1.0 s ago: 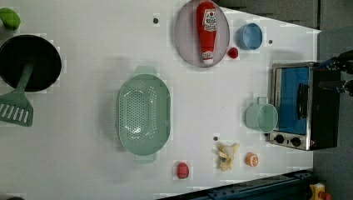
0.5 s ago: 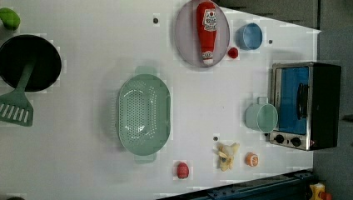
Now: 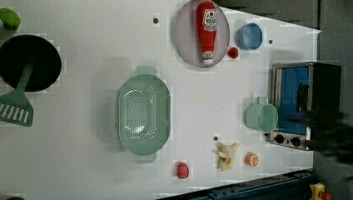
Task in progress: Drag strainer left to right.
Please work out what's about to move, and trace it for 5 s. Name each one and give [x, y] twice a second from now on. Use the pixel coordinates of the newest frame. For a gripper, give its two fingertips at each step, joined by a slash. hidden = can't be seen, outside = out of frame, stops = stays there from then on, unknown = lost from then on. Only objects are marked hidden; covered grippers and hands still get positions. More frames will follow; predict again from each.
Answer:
green oval strainer: [143, 114] [143, 114] [143, 114] [143, 114] [143, 114] [147, 114] [166, 112] [187, 110] [207, 109] [219, 110] [231, 110]
black robot gripper: [283, 118]/[300, 144] [180, 128]/[198, 152] [151, 117]/[162, 145] [148, 105]/[153, 133] [144, 108]/[148, 135] [152, 105]/[156, 131] [172, 100]/[174, 125] [194, 98]/[195, 122] [212, 98]/[214, 120] [222, 99]/[224, 121] [233, 100]/[235, 121]

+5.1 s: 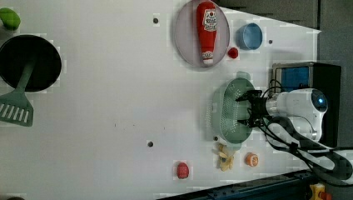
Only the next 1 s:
black robot gripper: [236, 100]/[237, 121] [241, 100]/[246, 122] [277, 95]/[281, 121]

